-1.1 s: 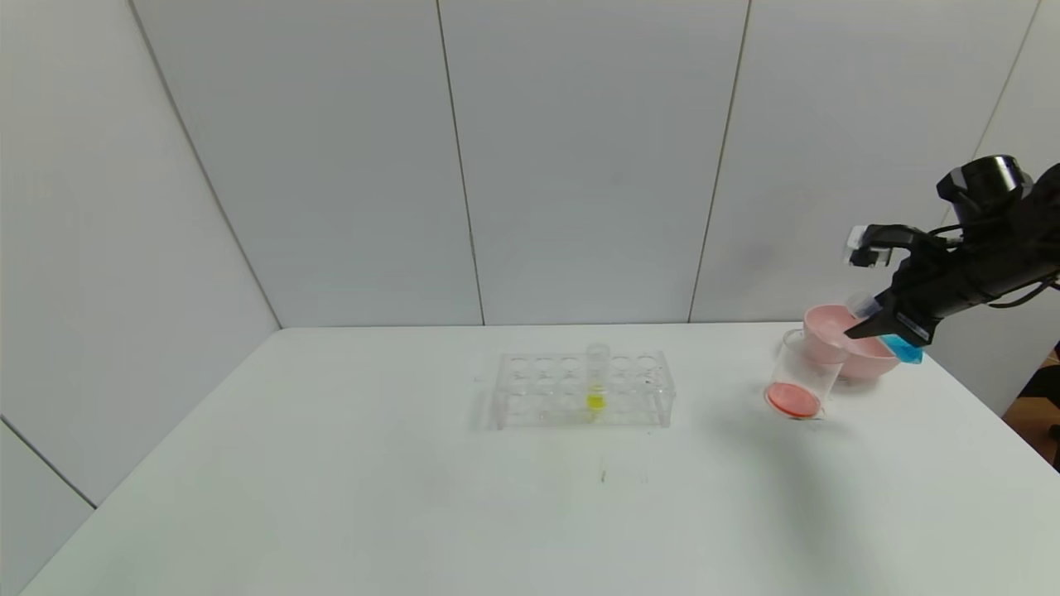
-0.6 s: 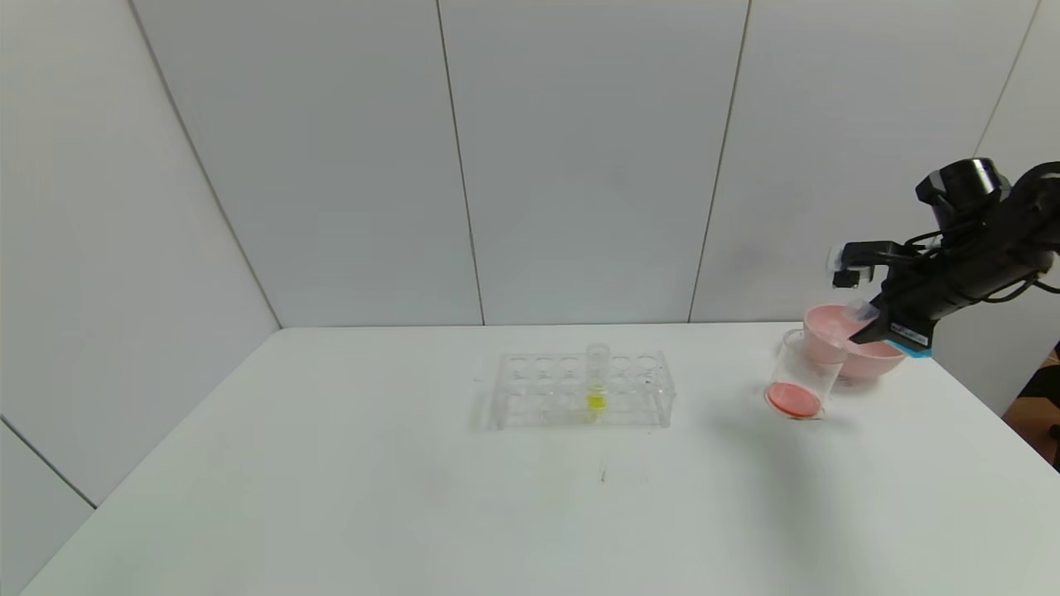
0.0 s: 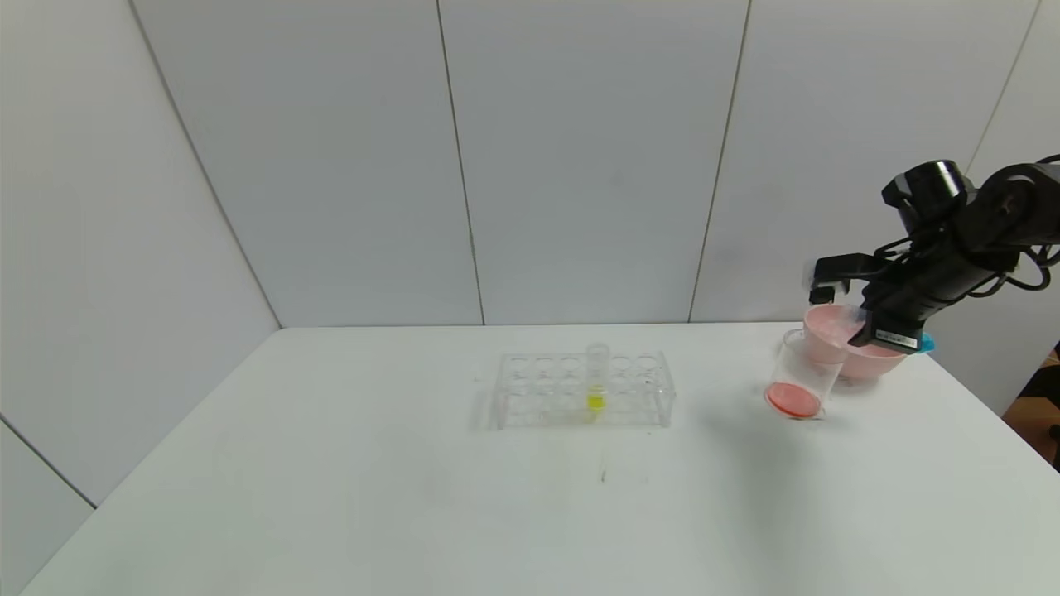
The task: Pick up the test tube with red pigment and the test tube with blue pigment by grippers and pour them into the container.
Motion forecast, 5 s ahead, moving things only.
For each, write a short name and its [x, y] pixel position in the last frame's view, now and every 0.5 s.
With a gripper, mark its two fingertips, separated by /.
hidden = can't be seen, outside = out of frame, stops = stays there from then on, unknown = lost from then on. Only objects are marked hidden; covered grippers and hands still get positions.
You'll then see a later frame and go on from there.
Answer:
test tube with blue pigment: [888, 329] [884, 331] [881, 330] [881, 329] [885, 327] [890, 324] [897, 315] [890, 313] [869, 313] [884, 282] [899, 251]
robot's right gripper: [854, 340]/[857, 322] [852, 343]/[854, 324] [852, 340]/[853, 321] [856, 340]/[856, 321] [864, 338]/[863, 318] [866, 337]/[864, 317] [874, 330]/[870, 310] [873, 325]/[870, 305] [825, 318]/[833, 303] [868, 268]/[877, 262] [874, 223]/[889, 220]

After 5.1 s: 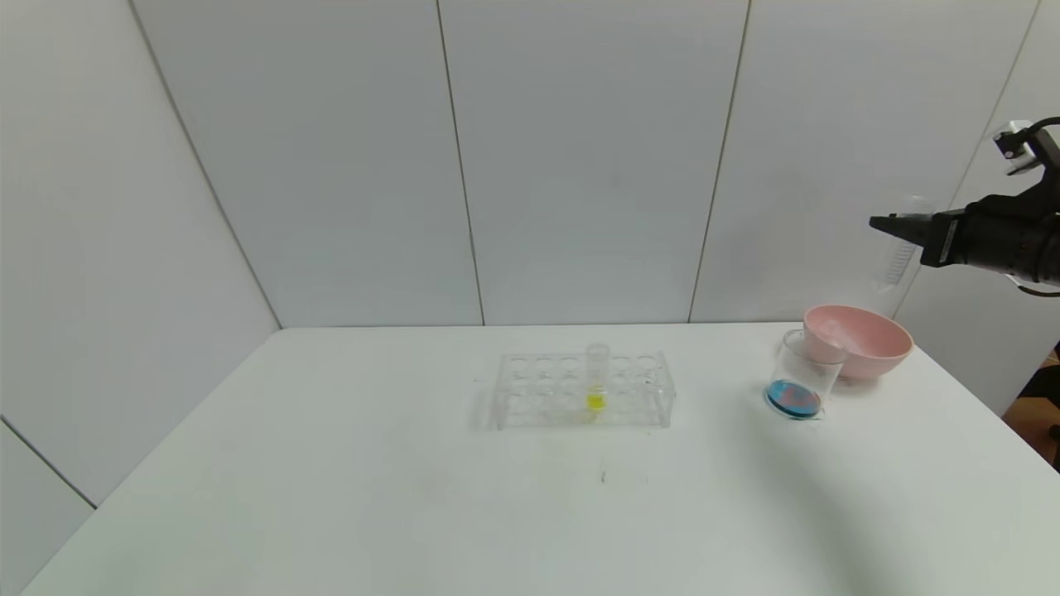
test tube with blue pigment: [901, 247] [894, 260] [887, 273] [880, 286] [870, 308] [852, 330] [853, 336] [855, 341] stops
robot's right gripper: [876, 222]/[891, 220] [889, 247]/[908, 245] [879, 255]/[897, 254] [868, 260]/[887, 260] [859, 276]/[877, 277] [847, 273]/[886, 273] [787, 260]/[838, 258] [783, 239]/[845, 234] [943, 165]/[1033, 160] outside outside

